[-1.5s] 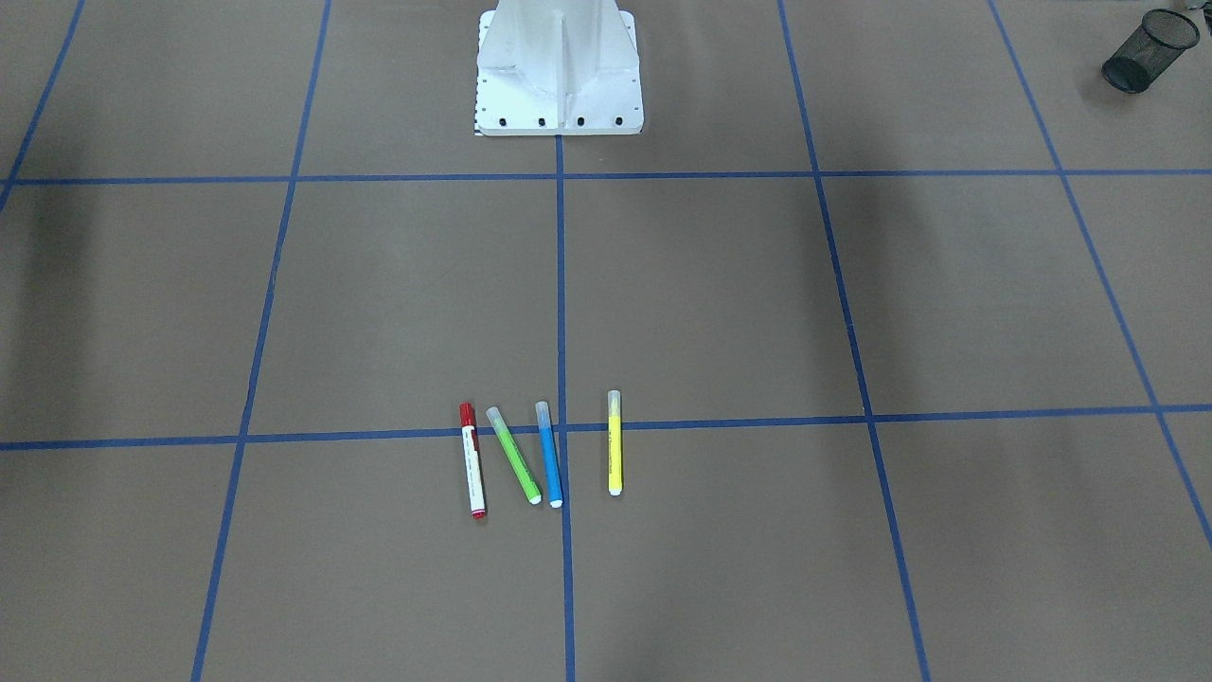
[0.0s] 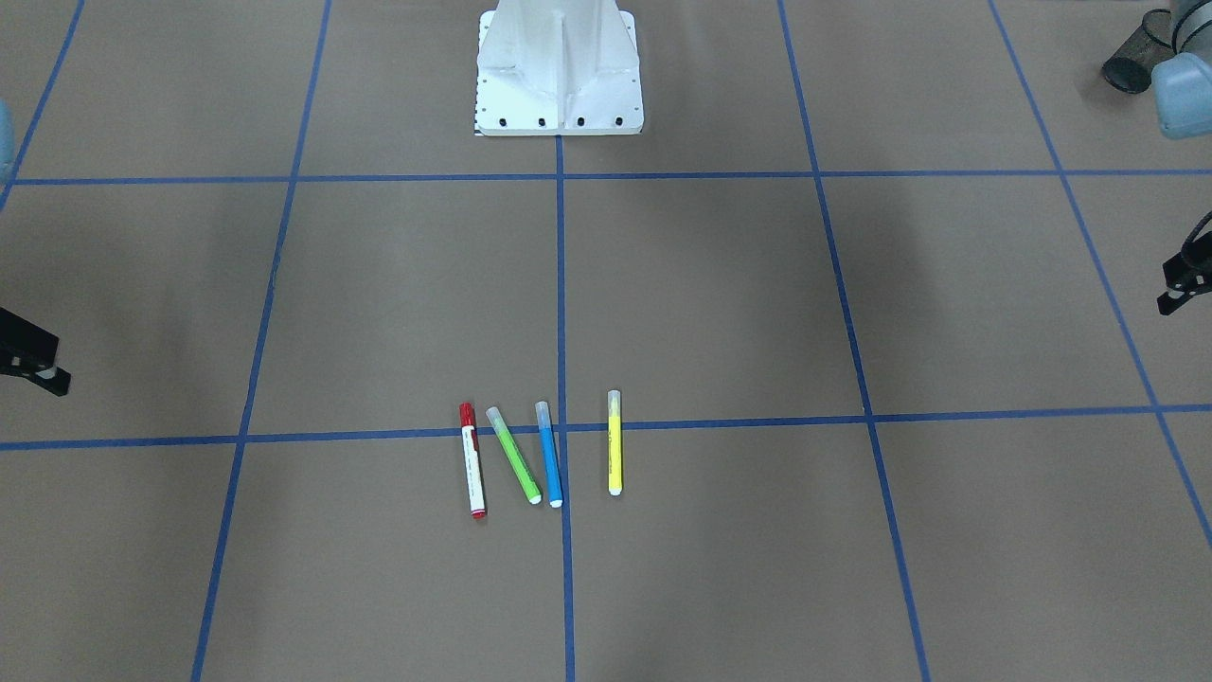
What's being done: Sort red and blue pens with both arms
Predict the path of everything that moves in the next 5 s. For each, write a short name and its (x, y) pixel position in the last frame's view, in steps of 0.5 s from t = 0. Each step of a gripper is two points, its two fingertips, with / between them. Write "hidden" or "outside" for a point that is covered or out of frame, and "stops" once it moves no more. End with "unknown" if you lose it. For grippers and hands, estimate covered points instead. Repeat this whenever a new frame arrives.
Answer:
blue pen: (549, 455) (549, 455) (549, 455) (549, 455) (549, 455) (549, 455) (549, 455) (555, 454) (560, 453) (559, 454) (501, 474)
robot's left gripper: outside/(1168, 310) outside/(1152, 316) outside/(1151, 321) outside/(1152, 323) outside/(1152, 323) outside/(1153, 323) outside/(1153, 322) outside/(1152, 321) outside/(1152, 320) outside/(1153, 319) outside/(1127, 340)
robot's right gripper: (53, 387)/outside (265, 427)/(175, 452) (461, 414)/(378, 433) (566, 414)/(490, 431) (578, 419)/(510, 435) (573, 417)/(518, 430) (562, 418)/(530, 425) (559, 416)/(531, 423) (552, 418)/(539, 421) (565, 414)/(553, 417) (554, 413)/(541, 416)

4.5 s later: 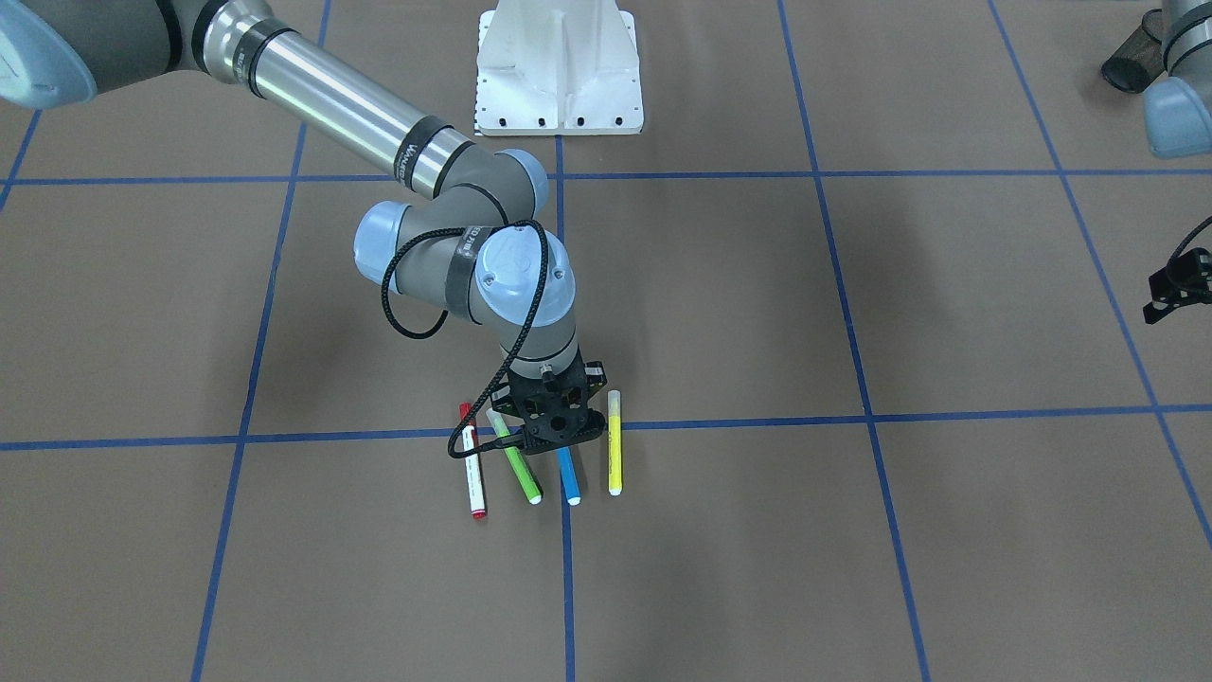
blue pen: (564, 453) (506, 472) (438, 488) (289, 486) (141, 483) (54, 480) (55, 478) (57, 476) (63, 474) (69, 472) (73, 471)
robot's left gripper: outside/(1153, 319) outside/(1137, 336) (982, 380)/(904, 369) (760, 400)/(683, 390) (617, 396)/(539, 387) (510, 393)/(433, 386) (481, 412)/(411, 406) (472, 414)/(417, 409) (471, 416)/(421, 411) (475, 421)/(432, 418) (479, 423)/(436, 420)
robot's right gripper: (563, 415)/(551, 418) (560, 411)/(546, 415) (440, 437)/(425, 439) (280, 425)/(265, 425) (126, 425)/(109, 425) (68, 424)/(51, 424) (69, 422)/(52, 422) (82, 418)/(65, 418) (89, 415)/(72, 415) stops

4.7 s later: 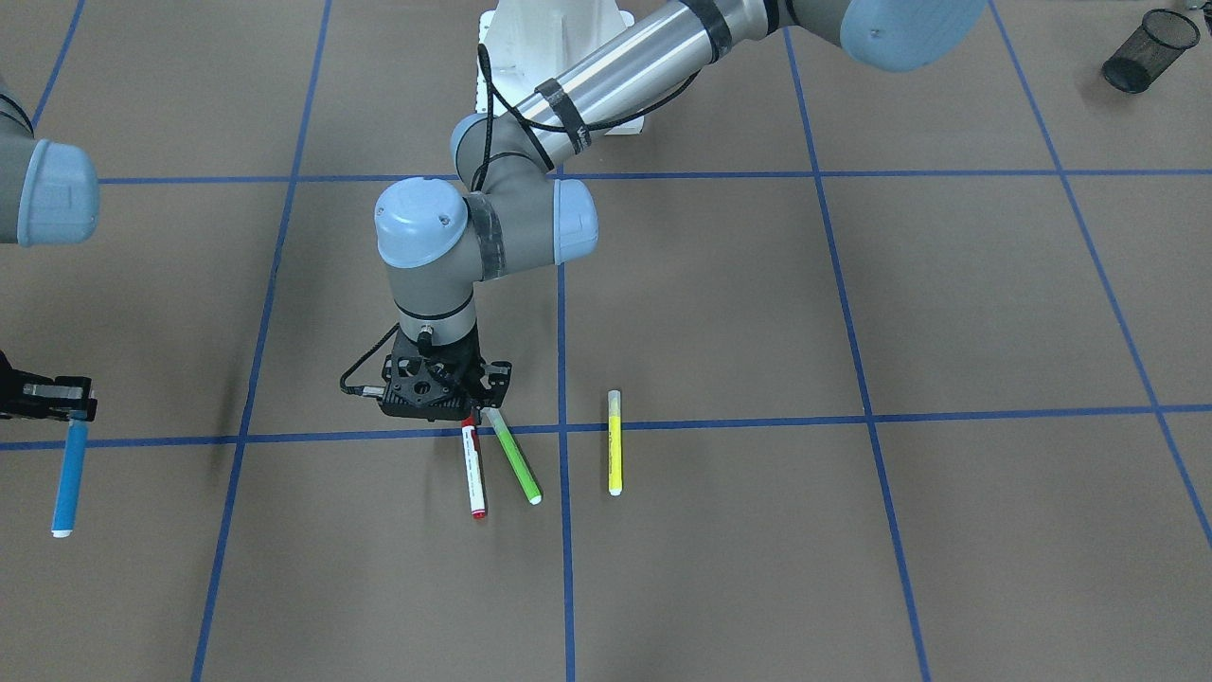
blue pen: (72, 472) (73, 471) (75, 470) (76, 470) (76, 470) (74, 468) (71, 462) (66, 449) (57, 417) hidden hidden
red and white pen: (472, 460) (472, 460) (472, 460) (471, 460) (467, 460) (475, 458) (501, 452) (575, 450) (788, 449) (993, 379) (1140, 330)
robot's left gripper: (477, 422)/(434, 419) (480, 424)/(438, 422) (485, 427)/(444, 424) (482, 427)/(451, 425) (478, 426)/(456, 425) (468, 424)/(456, 423) (444, 411)/(430, 410) (554, 405)/(541, 405) (769, 406)/(757, 408) (1002, 344)/(991, 346) (1172, 270)/(1161, 271)
robot's right gripper: (95, 414)/(78, 414) (95, 413)/(79, 414) (97, 413)/(81, 413) (99, 413)/(82, 413) (99, 413)/(83, 413) (99, 413)/(83, 413) (98, 413)/(82, 413) (91, 397)/(74, 397) (75, 358)/(59, 358) (31, 300)/(16, 302) outside

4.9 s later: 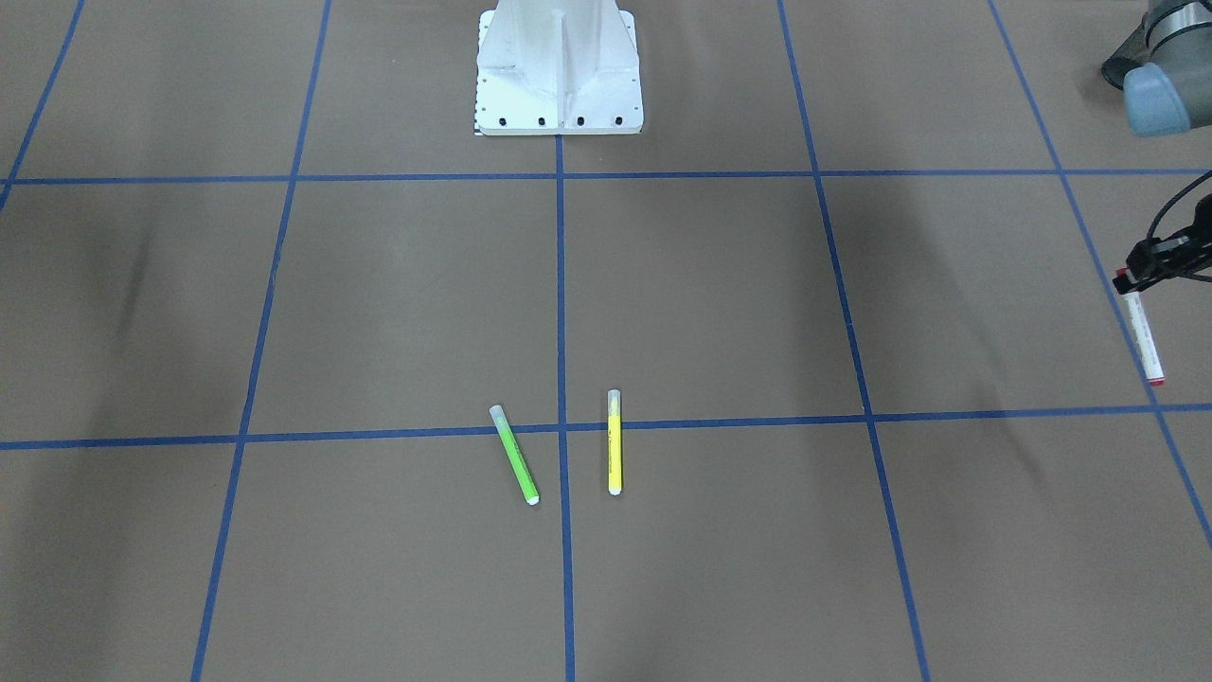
red and white pen: (1140, 330) hidden hidden hidden hidden hidden hidden hidden (1185, 6) stops
robot's left gripper: (1133, 290)/(1122, 292) outside outside outside outside outside outside outside outside outside outside

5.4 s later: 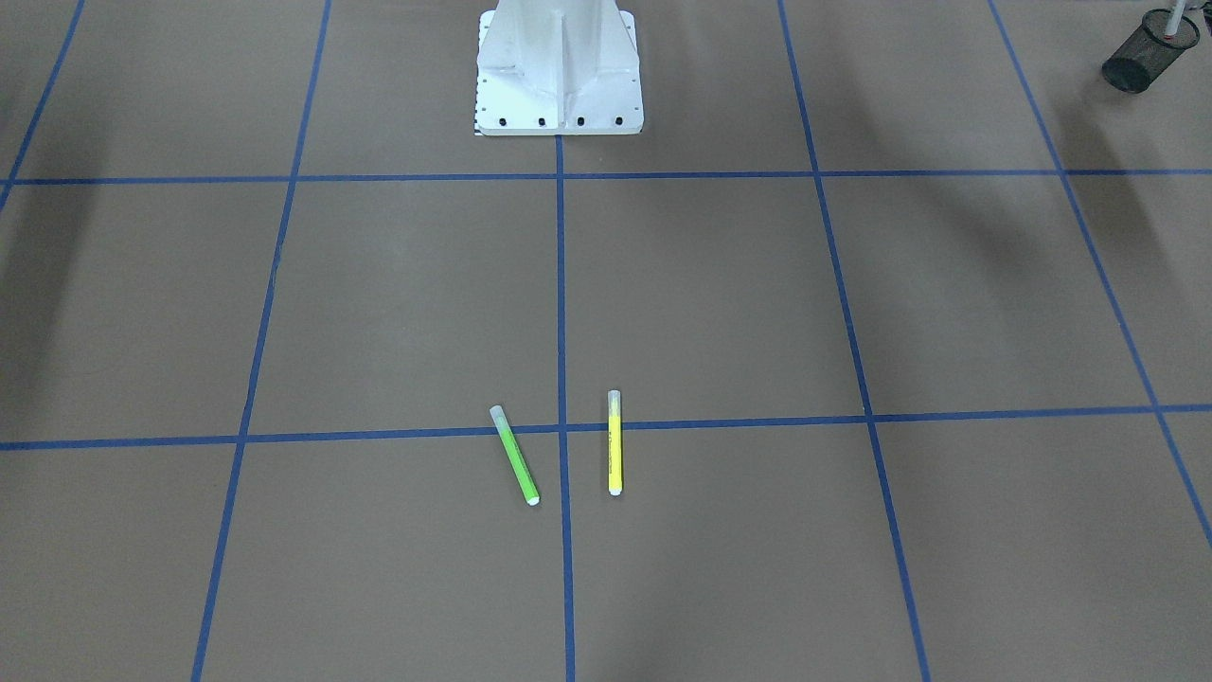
red and white pen: (1178, 9) (1167, 24) (1155, 39) stops

